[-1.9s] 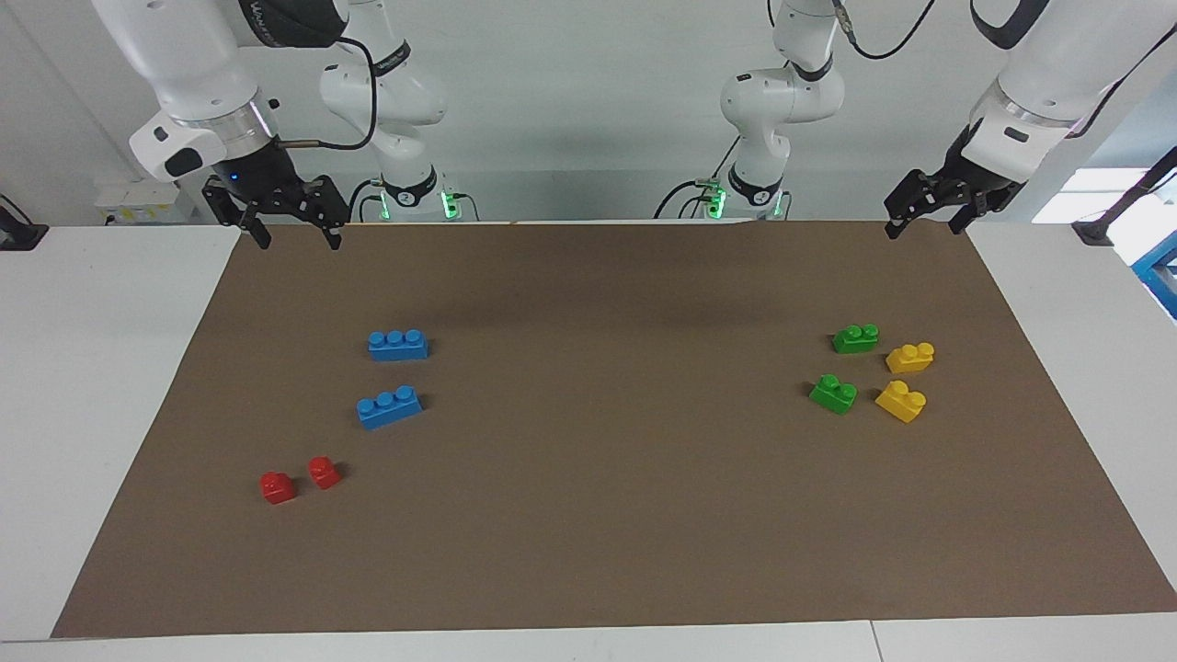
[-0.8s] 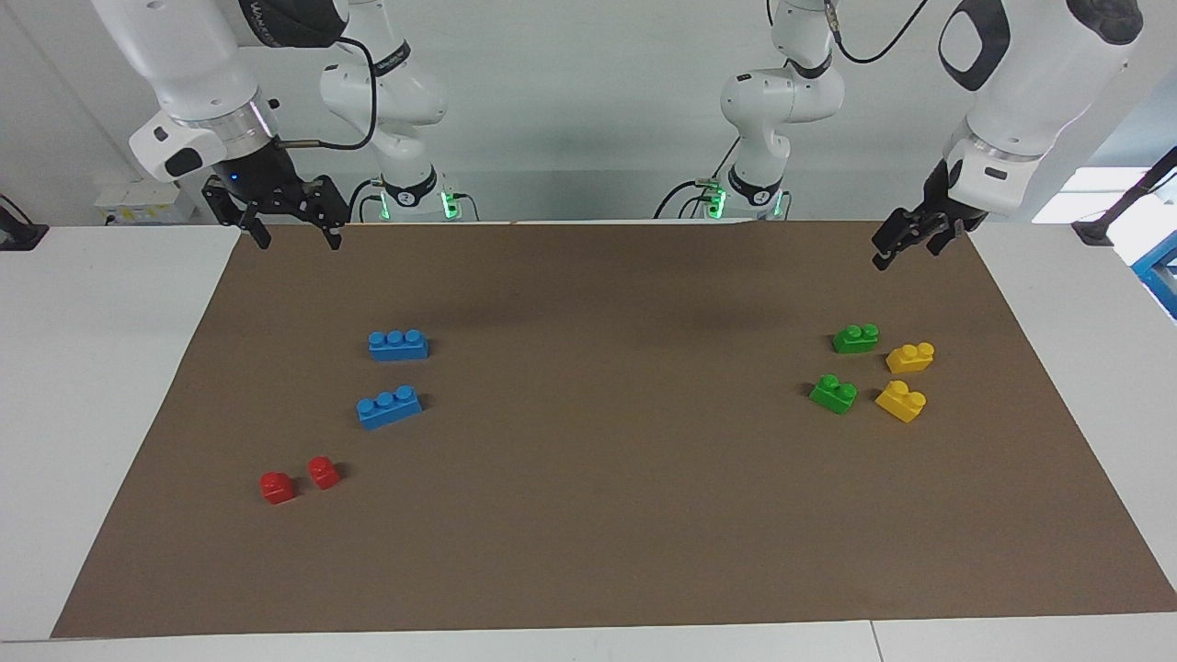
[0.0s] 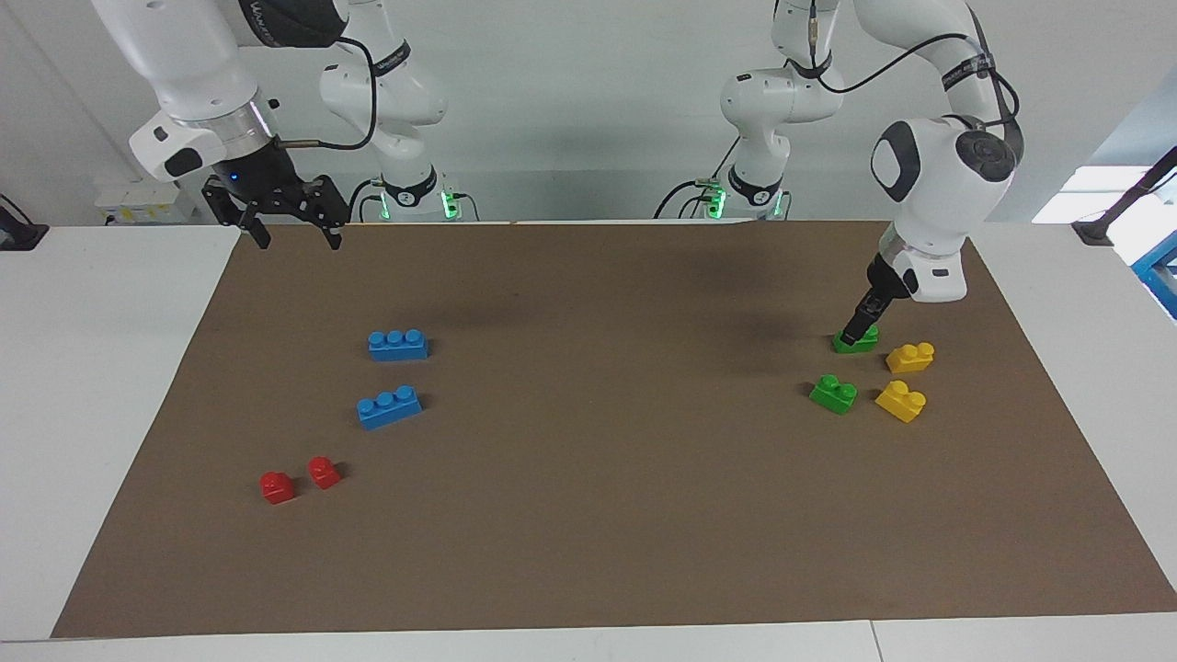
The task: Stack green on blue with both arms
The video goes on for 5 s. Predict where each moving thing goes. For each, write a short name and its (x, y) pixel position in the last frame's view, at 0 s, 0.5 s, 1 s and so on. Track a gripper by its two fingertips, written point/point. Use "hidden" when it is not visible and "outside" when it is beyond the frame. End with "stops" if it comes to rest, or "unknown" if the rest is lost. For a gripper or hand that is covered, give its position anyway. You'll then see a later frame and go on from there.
green two-stud brick: (833, 393) (833, 393) (833, 393) (833, 393) (833, 393) (834, 394) (839, 395) (837, 350) (811, 325) (812, 320) (814, 316)
robot's left gripper: (850, 341)/(872, 310) (846, 387)/(855, 350) (849, 405)/(856, 368) (840, 413)/(848, 375) (842, 414)/(848, 382) (846, 412)/(849, 398) (851, 412)/(854, 398) (855, 369)/(857, 353) (825, 340)/(823, 323) (833, 329)/(829, 311) (835, 327)/(831, 310)
robot's right gripper: (269, 244)/(334, 244) (270, 246)/(334, 248) (292, 292)/(344, 310) (333, 347)/(360, 383) (367, 362)/(381, 403) (364, 374)/(364, 417) (354, 386)/(359, 428) (362, 391)/(368, 431) (366, 395)/(373, 433) (371, 399)/(377, 428) (375, 408)/(379, 422)

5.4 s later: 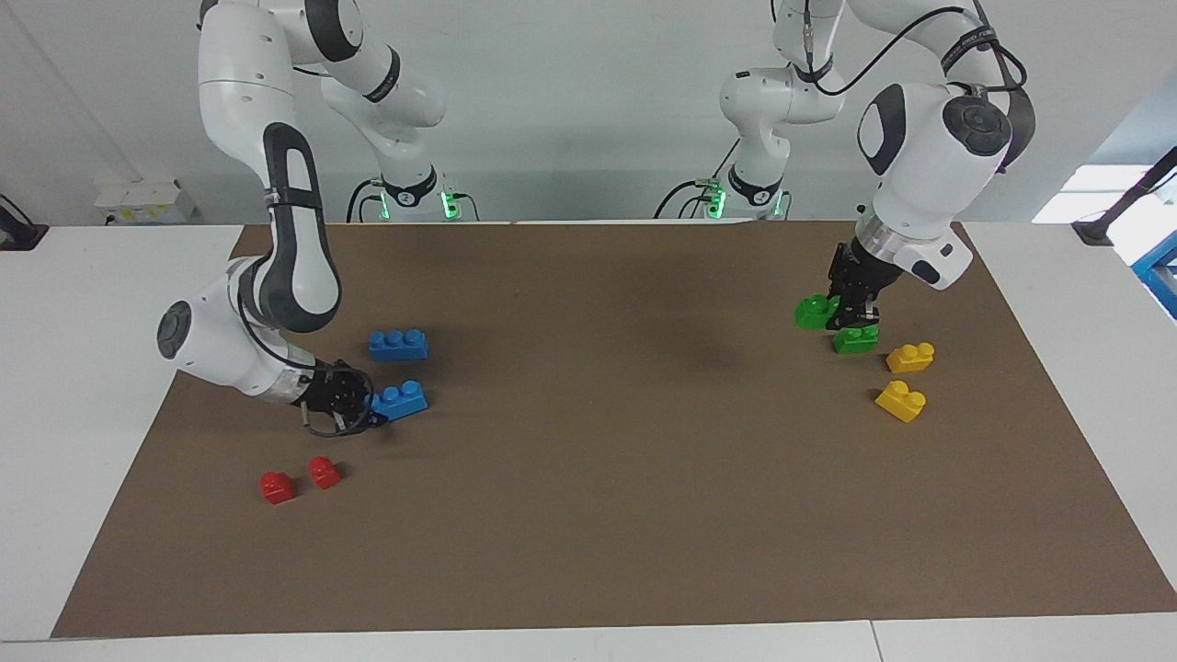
green two-stud brick: (816, 313) (816, 311) (807, 309) (783, 306) (743, 305) (717, 304) (705, 306) (691, 309) (673, 318) (655, 334) (639, 354)
blue three-stud brick: (395, 403) (476, 381) (557, 369) (606, 368) (609, 380) (615, 383) stops
robot's left gripper: (835, 327)/(831, 310) (835, 326)/(830, 309) (832, 323)/(826, 306) (806, 321)/(800, 305) (759, 319)/(753, 302) (738, 317)/(732, 300) (733, 317)/(727, 300) (705, 324)/(700, 309) (686, 332)/(682, 317) (669, 347)/(665, 332) (658, 366)/(654, 351)
robot's right gripper: (382, 407)/(385, 422) (455, 385)/(458, 402) (535, 368)/(537, 385) (599, 365)/(601, 381) (589, 379)/(590, 395) (604, 382)/(605, 397) stops

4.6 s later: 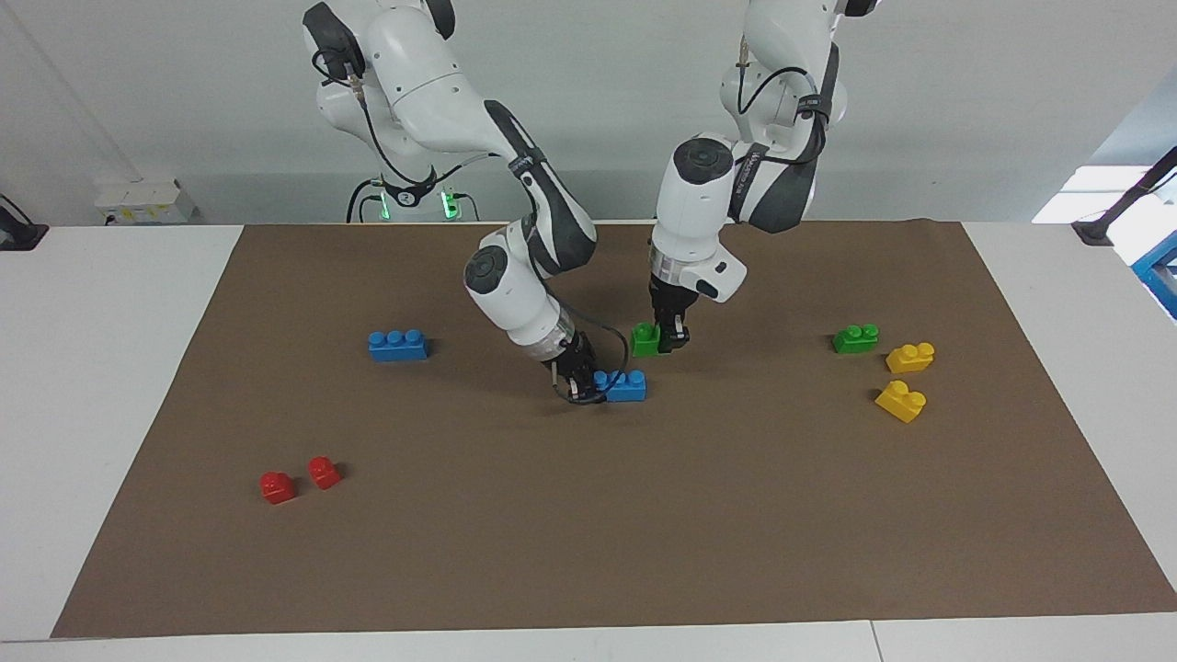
green two-stud brick: (649, 340) (636, 359) (631, 367) stops
robot's left gripper: (666, 352)/(661, 337) (653, 372)/(649, 357) (647, 381)/(643, 366) (641, 381)/(638, 366) (641, 384)/(639, 369) (641, 387)/(639, 372) (661, 395)/(653, 356) (719, 392)/(710, 349) (814, 390)/(807, 345) (878, 348)/(896, 311) (898, 278)/(944, 258)
robot's right gripper: (602, 386)/(603, 401) (602, 386)/(603, 401) (602, 386)/(603, 401) (602, 386)/(603, 401) (602, 385)/(603, 401) (602, 385)/(603, 401) (602, 385)/(603, 401) (602, 386)/(603, 401) (584, 377)/(584, 419) (498, 381)/(505, 424) (347, 362)/(385, 384)

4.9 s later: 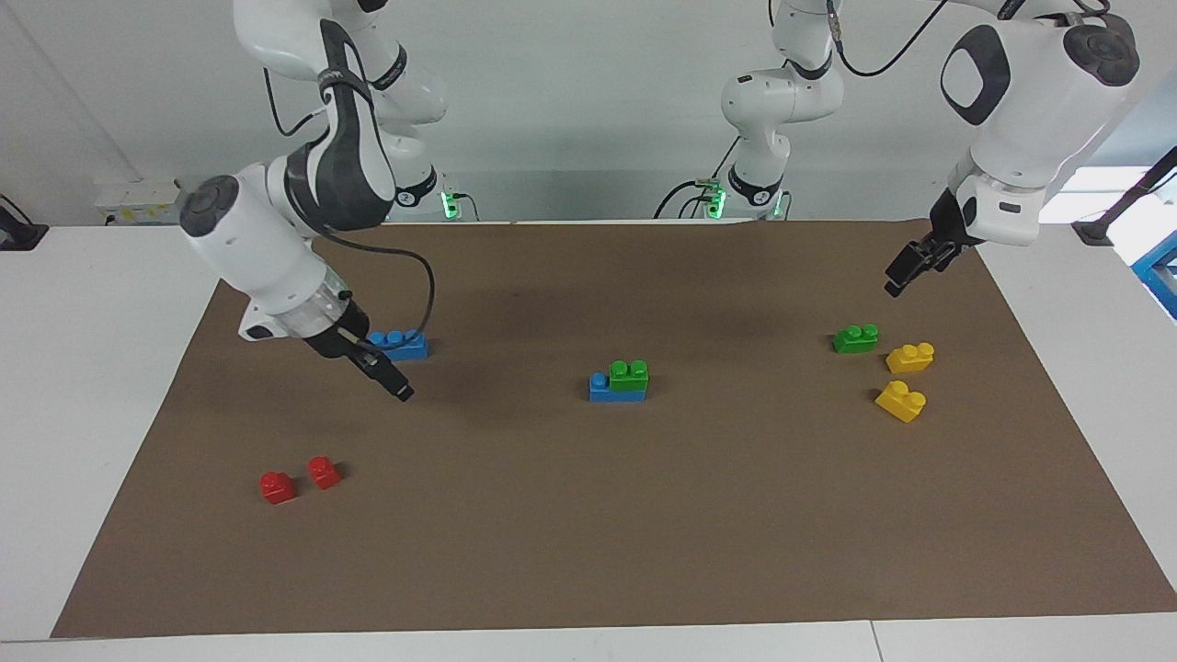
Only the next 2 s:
robot's left gripper: (896, 288)/(939, 265) (909, 240)/(962, 225) (909, 228)/(962, 213) stops
robot's right gripper: (374, 367)/(405, 394) (271, 326)/(330, 333) (241, 260)/(302, 268) (239, 227)/(301, 234) (240, 226)/(302, 232)

